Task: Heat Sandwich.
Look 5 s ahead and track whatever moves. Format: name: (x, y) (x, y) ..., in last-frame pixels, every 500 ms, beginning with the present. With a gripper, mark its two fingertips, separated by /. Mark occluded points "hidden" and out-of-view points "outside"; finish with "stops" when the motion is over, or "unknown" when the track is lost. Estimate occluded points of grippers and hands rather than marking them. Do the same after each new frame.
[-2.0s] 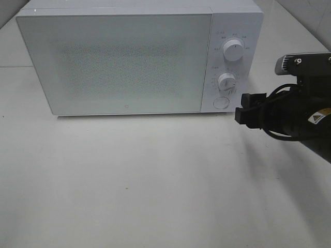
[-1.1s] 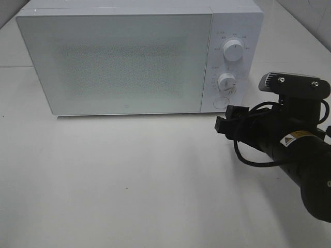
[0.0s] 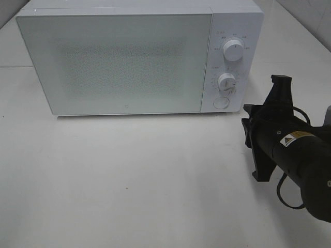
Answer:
white microwave door: (120, 65) (120, 65) (120, 65) (120, 65) (120, 65) (118, 71) (116, 77) (108, 89) (85, 111) (72, 118) (69, 120)
black robot gripper: (248, 112)/(248, 116) (247, 116)/(247, 120) (232, 106)/(232, 110) (223, 103)/(223, 107) (221, 102)/(221, 106) (220, 101)/(220, 105) (219, 101)/(219, 104) (219, 100)/(219, 104) (219, 100)/(219, 104) (219, 100)/(219, 104) (220, 104)/(221, 108)

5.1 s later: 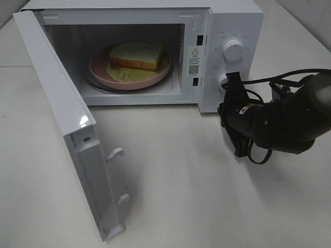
black robot gripper: (221, 104)/(221, 109) (223, 112)/(225, 115) (224, 143)/(227, 147) (233, 161)/(242, 160) (243, 164)/(254, 157) (250, 165)/(260, 156) (257, 166)/(265, 154) (238, 148)/(247, 135) (220, 129)/(229, 115) (197, 114)/(205, 99) (169, 100)/(179, 85)

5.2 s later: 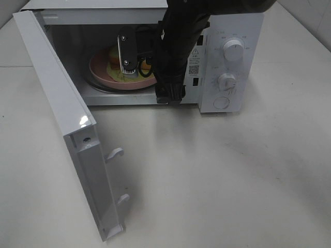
pink plate with sandwich: (130, 66) (131, 66) (133, 65) (135, 65) (138, 65) (136, 69) (131, 72) (129, 78) (144, 88) (167, 99) (189, 111)
black robot gripper: (160, 96)/(170, 81) (155, 90)/(164, 77) (154, 85)/(161, 75) (153, 81)/(157, 74) (155, 80)/(157, 77) (154, 85)/(156, 82) (151, 89)/(153, 86) (157, 94)/(159, 90) (180, 104)/(181, 100) (209, 119)/(210, 113) (237, 133)/(238, 127)

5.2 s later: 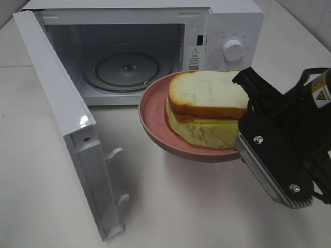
pink plate with sandwich: (200, 116) (238, 128) (277, 139) (316, 124) hidden hidden hidden hidden hidden hidden hidden
black robot gripper: (251, 139)/(251, 133) (287, 170)/(283, 161) (323, 201)/(315, 188) outside outside outside outside outside outside outside (330, 127)/(330, 121)

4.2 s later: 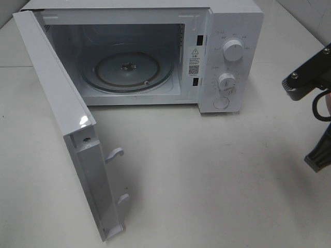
black robot gripper: outside outside (330, 127)/(330, 121) (330, 145)/(330, 140) (330, 161)/(330, 156) (327, 173)/(329, 167) (321, 178)/(327, 171) (315, 180)/(326, 171) (308, 180)/(324, 168) (297, 169)/(318, 159) (308, 156)/(322, 152)

